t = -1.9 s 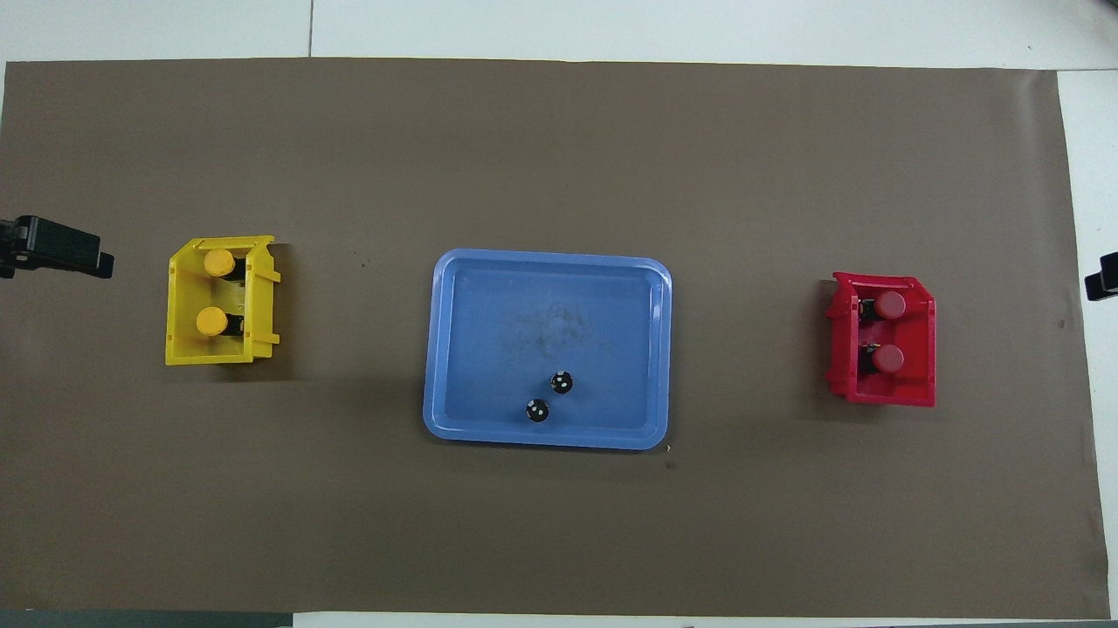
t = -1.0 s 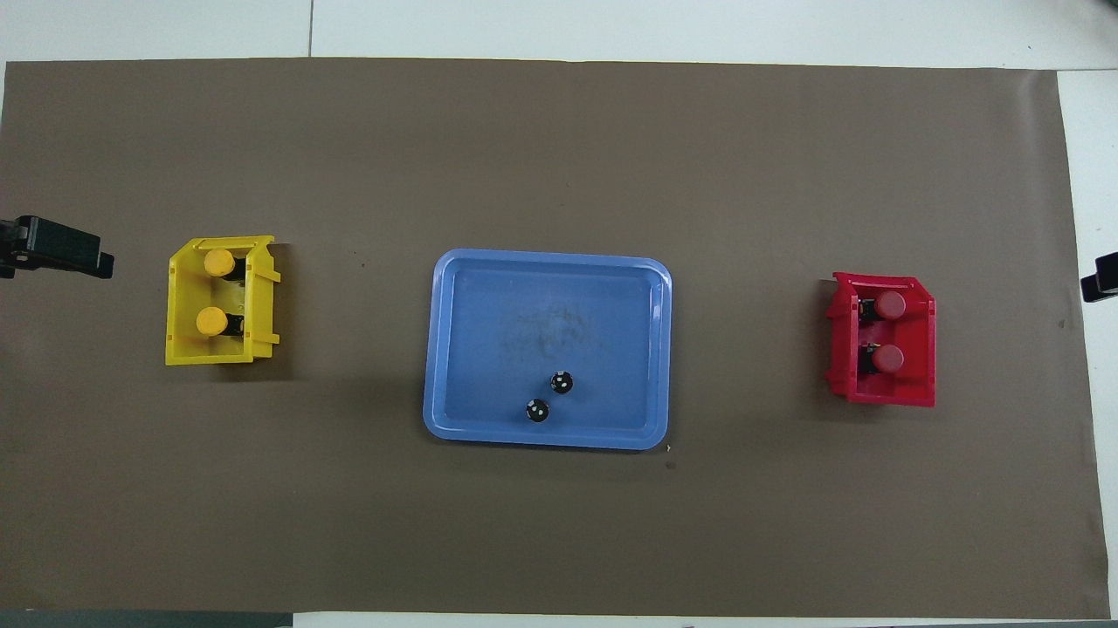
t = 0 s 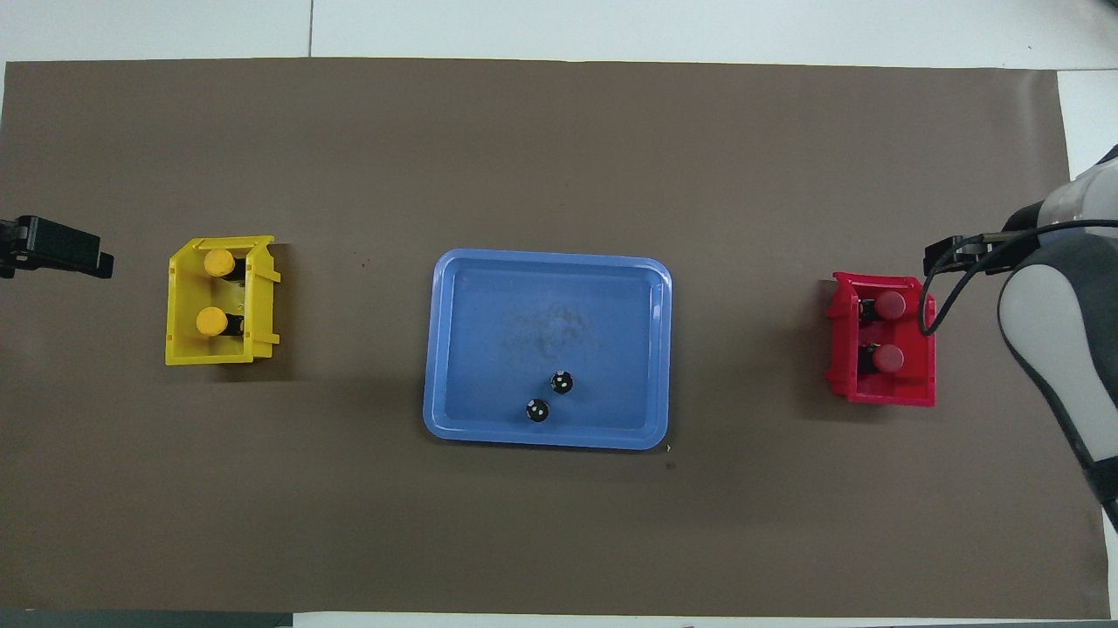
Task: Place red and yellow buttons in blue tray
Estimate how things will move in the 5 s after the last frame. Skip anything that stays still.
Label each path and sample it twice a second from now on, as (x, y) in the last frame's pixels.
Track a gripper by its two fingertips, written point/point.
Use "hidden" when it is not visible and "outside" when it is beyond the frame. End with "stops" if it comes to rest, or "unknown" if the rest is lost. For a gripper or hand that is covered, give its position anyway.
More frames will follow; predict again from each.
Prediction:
red push button: (884, 307) (884, 307) (884, 307) (884, 307) (892, 298) (887, 266) (734, 234) hidden hidden hidden (562, 297)
robot's left gripper: (98, 264)/(6, 265) (98, 264)/(6, 265) (98, 264)/(6, 265) (98, 265)/(6, 265) (99, 265)/(6, 265) (99, 264)/(6, 265) (115, 246)/(31, 249) (199, 241)/(142, 242) (218, 235)/(173, 236) (228, 252)/(187, 253) (230, 258)/(191, 259)
robot's right gripper: (992, 262)/(932, 263) (937, 287)/(890, 287) (926, 296)/(882, 296) (918, 303)/(876, 304) (903, 301)/(874, 302) (963, 263)/(929, 266) (758, 234)/(723, 229) (610, 277)/(581, 271) (591, 292)/(564, 287) (593, 290)/(551, 283) (767, 235)/(715, 226)

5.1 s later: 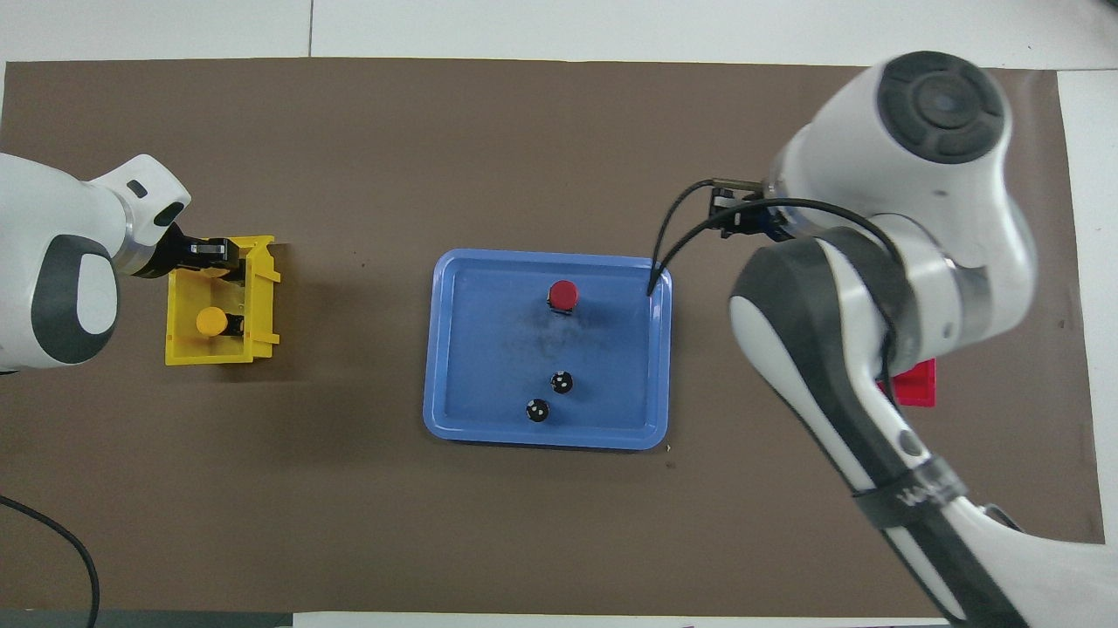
red push button: hidden (882, 358) (882, 358) (882, 358) (882, 358) (888, 354) (897, 325) (823, 279) (625, 284) (632, 307) hidden
yellow push button: (224, 265) (202, 231) (396, 267) hidden hidden hidden (512, 302) stops
robot's left gripper: (229, 259)/(195, 259) (190, 230)/(158, 230) (416, 253)/(383, 256) (504, 294)/(475, 297) (520, 298)/(492, 302) (527, 290)/(475, 297) (462, 264)/(385, 267) (214, 244)/(124, 238) (175, 255)/(99, 253) (199, 290)/(152, 290) (223, 308)/(179, 308)
robot's right gripper: (808, 242)/(755, 234) (962, 327)/(910, 327) (934, 335)/(887, 335) (917, 339)/(872, 340) (910, 347)/(868, 348) (901, 350)/(873, 351) (953, 318)/(920, 320) (815, 255)/(778, 252) (646, 273)/(616, 269) (656, 302)/(628, 298) (659, 305)/(617, 299)

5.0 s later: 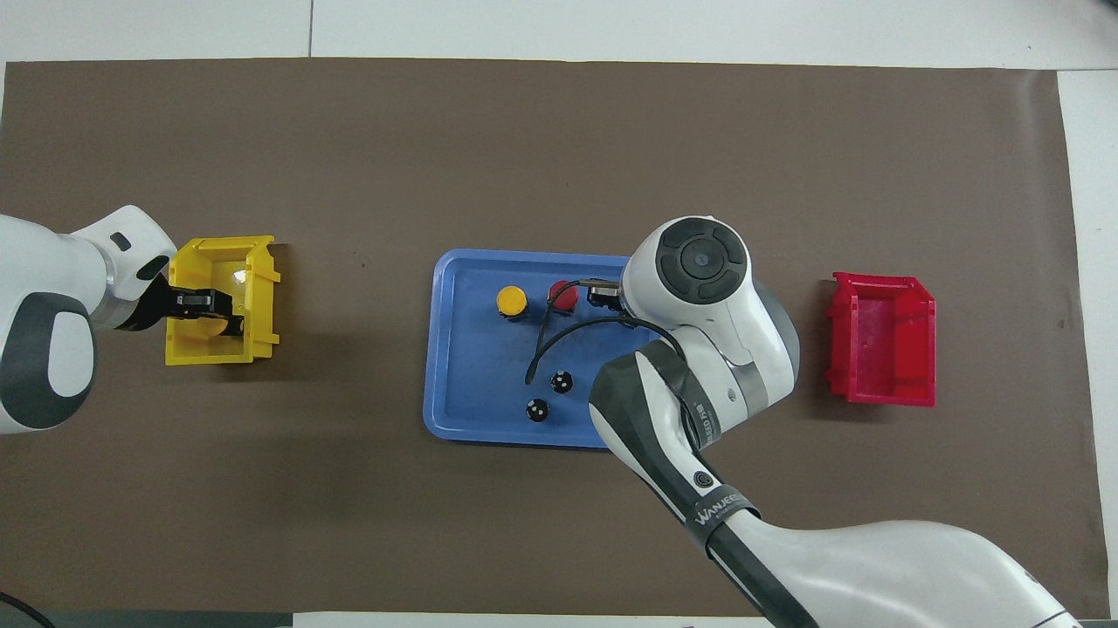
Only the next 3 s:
yellow push button: (218, 323) (220, 321) (250, 290) (359, 296) (451, 320) (463, 318) (463, 316)
robot's left gripper: (223, 308)/(179, 308) (223, 313)/(194, 313) (195, 271)/(162, 268) (390, 282)/(358, 283) (459, 308)/(430, 307) (473, 304)/(445, 304) (476, 301)/(436, 300)
robot's right gripper: (659, 305)/(617, 299) (828, 223)/(748, 202) (1108, 262)/(1008, 249) outside/(1072, 277) stops

